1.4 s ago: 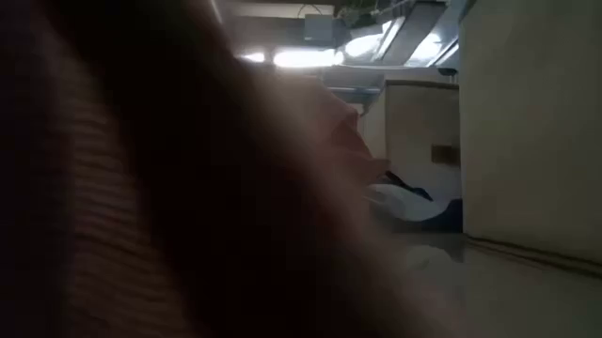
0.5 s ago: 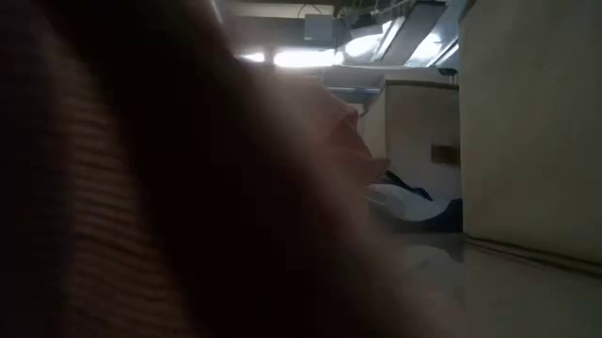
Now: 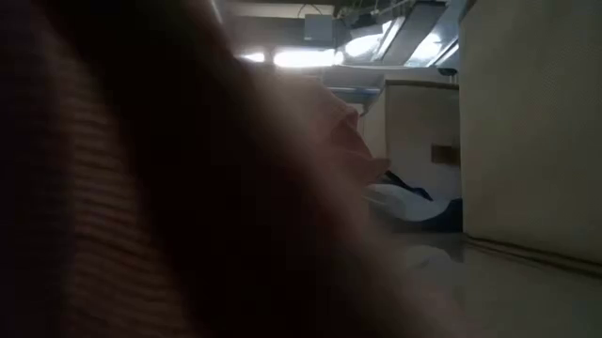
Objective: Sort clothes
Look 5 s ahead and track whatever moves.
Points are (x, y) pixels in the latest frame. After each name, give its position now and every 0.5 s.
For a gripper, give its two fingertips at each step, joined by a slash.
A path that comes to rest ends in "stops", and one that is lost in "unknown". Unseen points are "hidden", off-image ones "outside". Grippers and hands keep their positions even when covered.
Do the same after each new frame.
black robot gripper: outside outside outside outside outside outside outside outside outside (221, 58)/(245, 62) (227, 78)/(252, 83)

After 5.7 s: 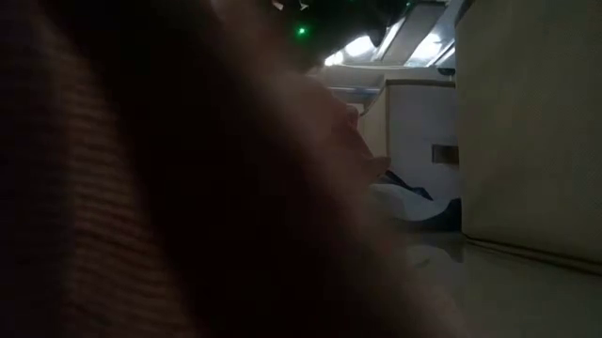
light blue sock: hidden hidden hidden hidden hidden (315, 35) (365, 23) (414, 52) (430, 79) hidden hidden
black robot gripper: (245, 124)/(269, 130) (248, 141)/(264, 144) (252, 131)/(259, 133) (251, 101)/(258, 103) (247, 53)/(254, 54) outside outside (433, 17)/(438, 18) (418, 57)/(423, 55) (417, 84)/(430, 80) (385, 70)/(401, 73)

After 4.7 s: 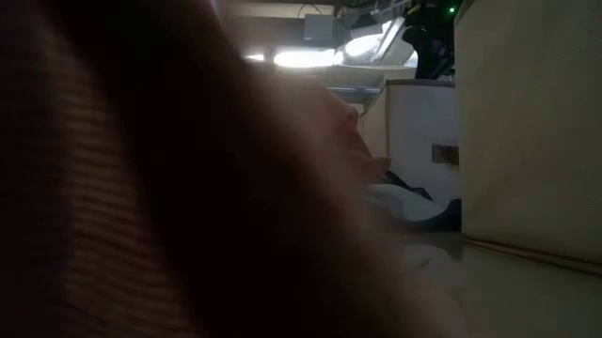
black robot gripper: (415, 87)/(434, 83) (365, 59)/(379, 66) (317, 46)/(329, 62) (273, 59)/(288, 80) (247, 78)/(266, 100) (246, 101)/(266, 119) (241, 115)/(259, 131) (240, 128)/(254, 139) (239, 141)/(249, 147) (246, 127)/(252, 130) (249, 78)/(256, 80)

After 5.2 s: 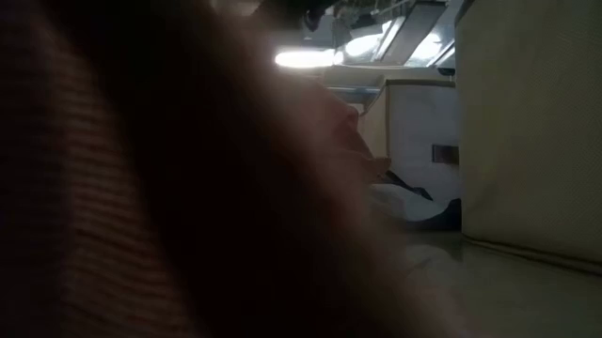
gray and white sock: hidden (298, 45) (346, 37) (377, 35) hidden hidden hidden hidden hidden hidden hidden
black robot gripper: (247, 59)/(254, 62) (295, 6)/(303, 7) outside outside (422, 79)/(429, 78) (417, 82)/(428, 78) (386, 65)/(398, 69) (330, 56)/(343, 69) (268, 62)/(284, 77) (226, 69)/(246, 84) (208, 93)/(229, 106)

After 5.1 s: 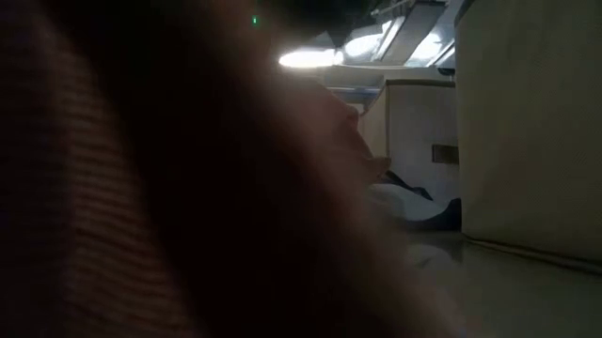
white sock with navy stripes: hidden hidden hidden hidden hidden hidden hidden (276, 39) (340, 43) (386, 61) (397, 69)
black robot gripper: (205, 99)/(226, 111) (212, 103)/(231, 115) (202, 128)/(219, 136) (204, 118)/(218, 124) (209, 99)/(219, 103) (214, 80)/(221, 83) (241, 40)/(248, 42) (287, 3)/(293, 4) outside (407, 31)/(414, 33) (421, 66)/(428, 67)

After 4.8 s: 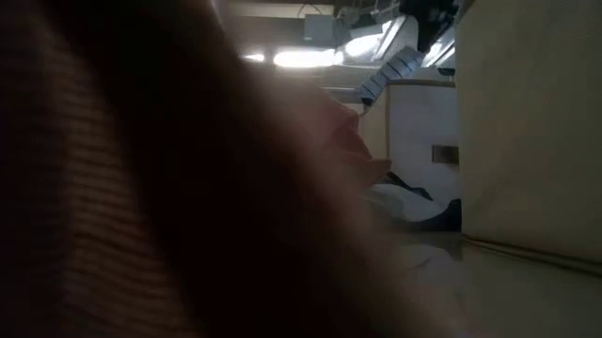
black robot gripper: (419, 52)/(425, 54) (425, 88)/(433, 87) (420, 90)/(436, 80) (375, 60)/(386, 68) (326, 19)/(332, 37) (258, 34)/(271, 53) (236, 66)/(256, 80) (239, 89)/(262, 101) (223, 93)/(246, 105) (222, 112)/(241, 121) (228, 119)/(240, 125)

